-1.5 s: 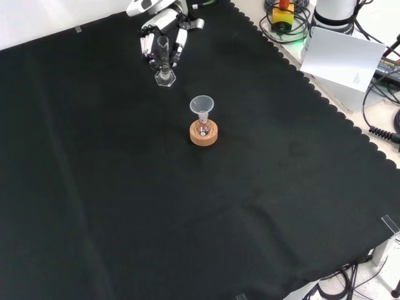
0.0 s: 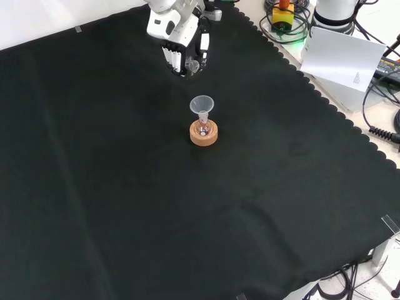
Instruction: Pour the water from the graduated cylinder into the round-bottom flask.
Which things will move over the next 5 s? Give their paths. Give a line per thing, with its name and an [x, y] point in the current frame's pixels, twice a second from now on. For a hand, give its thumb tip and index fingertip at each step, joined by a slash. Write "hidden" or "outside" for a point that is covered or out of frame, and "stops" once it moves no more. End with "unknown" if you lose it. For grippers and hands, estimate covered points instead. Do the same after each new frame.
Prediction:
clear graduated cylinder: [190, 62] [191, 64] [192, 68] [192, 69] [194, 71] [197, 74] [198, 76] stops
white five-fingered robot hand: [201, 67]/[186, 71] [202, 68]/[186, 74] [203, 72]/[188, 79] [203, 72]/[189, 80] [205, 73]/[191, 81] [207, 74]/[193, 84] stops

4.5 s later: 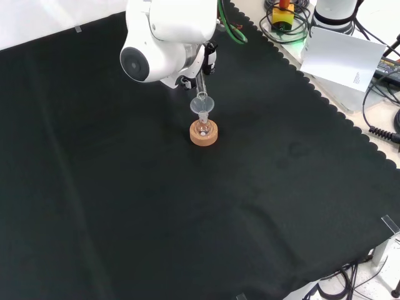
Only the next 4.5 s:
clear graduated cylinder: [200, 76] [201, 77] [201, 77] [202, 77] [202, 77] [202, 76] [202, 75] [199, 72] [194, 65] [192, 61]
white five-fingered robot hand: [208, 73]/[194, 84] [209, 72]/[195, 84] [209, 71]/[196, 84] [210, 71]/[196, 84] [210, 72]/[197, 84] [210, 71]/[196, 83] [210, 71]/[196, 82] [208, 69]/[193, 79] [204, 65]/[188, 73] [202, 63]/[186, 69]

